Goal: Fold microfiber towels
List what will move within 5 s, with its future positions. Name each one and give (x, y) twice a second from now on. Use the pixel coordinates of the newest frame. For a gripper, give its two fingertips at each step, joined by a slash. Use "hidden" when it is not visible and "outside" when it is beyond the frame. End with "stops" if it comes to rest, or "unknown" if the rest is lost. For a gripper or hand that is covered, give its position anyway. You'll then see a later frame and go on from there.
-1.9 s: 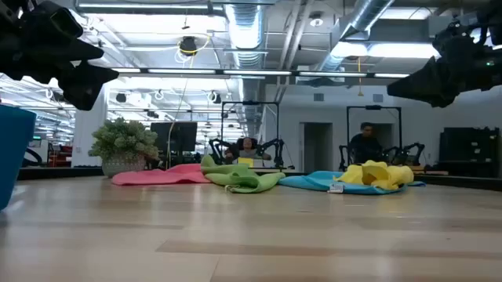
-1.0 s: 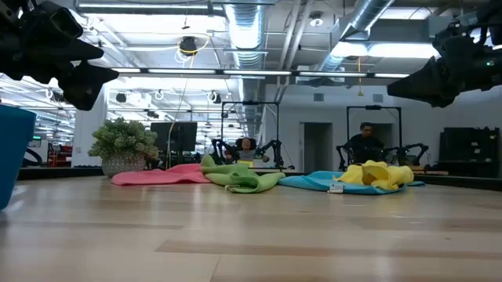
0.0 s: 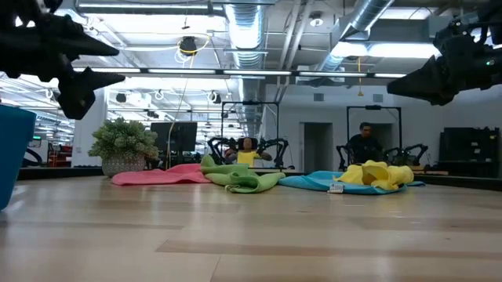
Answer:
robot's left gripper: (125, 78)/(120, 55) (129, 88)/(131, 69) (129, 85)/(132, 64) (130, 40)/(127, 18) (153, 28)/(157, 5) (178, 20)/outside (188, 27)/(194, 4) (189, 29)/(195, 7) (188, 33)/(195, 11) (187, 37)/(194, 17) (186, 40)/(193, 20)
robot's right gripper: (387, 89)/(387, 93) (385, 72)/(386, 85) (386, 50)/(385, 64) (365, 34)/(368, 44) (307, 67)/(313, 72) (332, 123)/(338, 125) (354, 123)/(366, 124) (347, 126)/(352, 125) (360, 157)/(371, 156) (350, 158)/(359, 157) (347, 166)/(356, 164)

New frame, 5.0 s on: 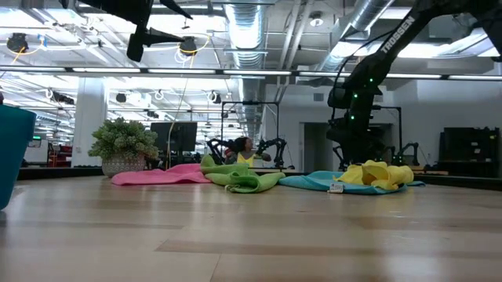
yellow microfiber towel: (376, 175) (376, 175) (376, 175) (376, 175) (376, 175) (376, 175) (373, 171) (368, 157) (365, 151) (359, 144) (351, 140)
robot's left gripper: (186, 40)/(193, 20) (187, 38)/(194, 17) (188, 38)/(194, 17) (188, 38)/(194, 17) (187, 38)/(194, 17) (187, 38)/(194, 17) (187, 38)/(194, 18) (221, 60)/(228, 42) (286, 76)/(293, 64) (305, 116)/(312, 111) (309, 116)/(317, 112)
robot's right gripper: (347, 166)/(356, 164) (348, 166)/(355, 164) (352, 169)/(357, 168) (350, 168)/(358, 167) (350, 168)/(358, 166) (354, 174)/(361, 172) (354, 161)/(355, 161) (347, 115)/(347, 115) (342, 104)/(343, 104) (333, 92)/(334, 93) (327, 77)/(328, 77)

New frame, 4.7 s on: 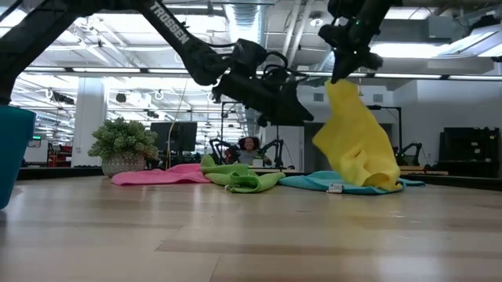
yellow microfiber towel: (355, 141) (348, 139) (343, 137) (342, 136) (337, 132) (327, 122) (293, 107) (274, 102) (267, 117) (250, 132) (244, 132)
robot's left gripper: (305, 122)/(313, 117) (310, 117)/(318, 114) (301, 127)/(309, 126) (307, 123)/(313, 123) (305, 132)/(306, 131) (275, 74)/(275, 74) (218, 36)/(218, 36) (213, 34)/(213, 34) (202, 35)/(202, 35) (204, 40)/(204, 40) (213, 44)/(213, 44)
robot's right gripper: (333, 84)/(334, 85) (320, 71)/(321, 72) (316, 67)/(317, 68) (315, 66)/(317, 68) (315, 66)/(316, 67) (322, 73)/(323, 74) (315, 56)/(317, 60) (332, 50)/(333, 54) (376, 81)/(367, 89) (337, 76)/(327, 85) (312, 84)/(308, 93)

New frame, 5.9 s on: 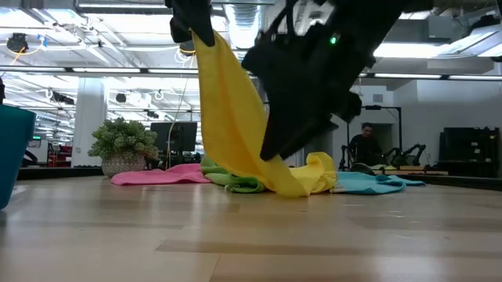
yellow microfiber towel: (245, 132) (264, 107) (284, 82) (270, 97) (269, 92) (268, 82) (260, 86) (268, 90) (278, 100) (257, 149) (255, 162)
robot's left gripper: (213, 46)/(213, 46) (208, 40)/(208, 40) outside outside (218, 8)/(218, 8) outside (176, 5)/(176, 5) outside (125, 24)/(125, 24) (157, 109)/(157, 109) (173, 122)/(173, 121)
robot's right gripper: (267, 158)/(283, 158) (289, 95)/(290, 96) outside outside (312, 2)/(312, 2) (328, 2)/(328, 2) outside outside outside/(409, 2) (347, 100)/(348, 100) (342, 139)/(343, 140)

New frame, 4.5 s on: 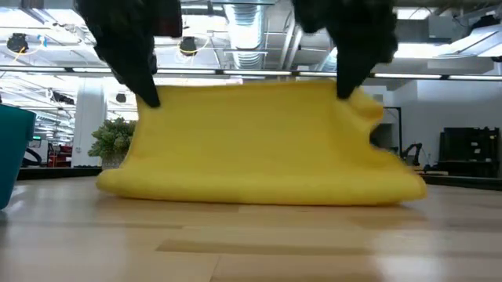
yellow microfiber towel: (257, 149) (255, 162) (267, 173) (263, 185) stops
teal plastic bin: (13, 154) (13, 154) (13, 154) (13, 154) (13, 154) (13, 154) (13, 154) (15, 152) (23, 155) stops
robot's left gripper: (157, 109)/(157, 109) (173, 122)/(173, 121) (178, 142)/(180, 142) (182, 142)/(187, 142) (177, 93)/(165, 81) (169, 151)/(149, 152) (161, 161)/(139, 166) (145, 177)/(120, 183) (134, 184)/(112, 190) (152, 137)/(142, 140) (142, 172)/(127, 177)
robot's right gripper: (347, 100)/(348, 100) (342, 139)/(343, 140) (336, 142)/(338, 143) (331, 146)/(340, 146) (342, 52)/(341, 64) (368, 124)/(361, 130) (401, 196)/(389, 190) (403, 195)/(391, 189) (406, 170)/(394, 170) (403, 136)/(392, 141) (411, 142)/(398, 145)

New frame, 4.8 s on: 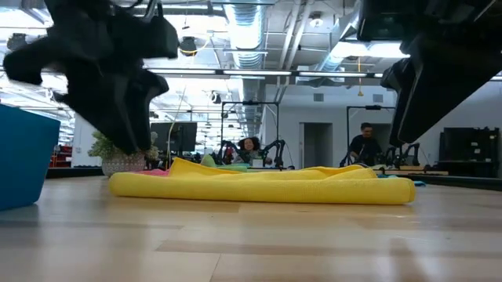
yellow microfiber towel: (263, 185) (263, 185) (263, 185) (263, 185) (263, 185) (263, 185) (263, 185) (265, 186) (272, 180) (279, 174) (285, 168)
robot's left gripper: (149, 152)/(136, 154) (139, 191)/(120, 198) (139, 192)/(121, 198) (139, 192)/(121, 198) (140, 181)/(123, 187) (137, 179)/(117, 182) (130, 192)/(106, 197) (125, 193)/(124, 194) (131, 162)/(130, 162) (184, 153)/(184, 153) (194, 153)/(194, 153)
robot's right gripper: (407, 139)/(396, 143) (415, 146)/(400, 147) (394, 178)/(382, 175) (403, 193)/(388, 188) (395, 197)/(384, 192) (392, 196)/(381, 191) (391, 195)/(381, 191) (397, 196)/(393, 195) (392, 142)/(389, 144) (375, 143)/(374, 143) (380, 152)/(379, 152)

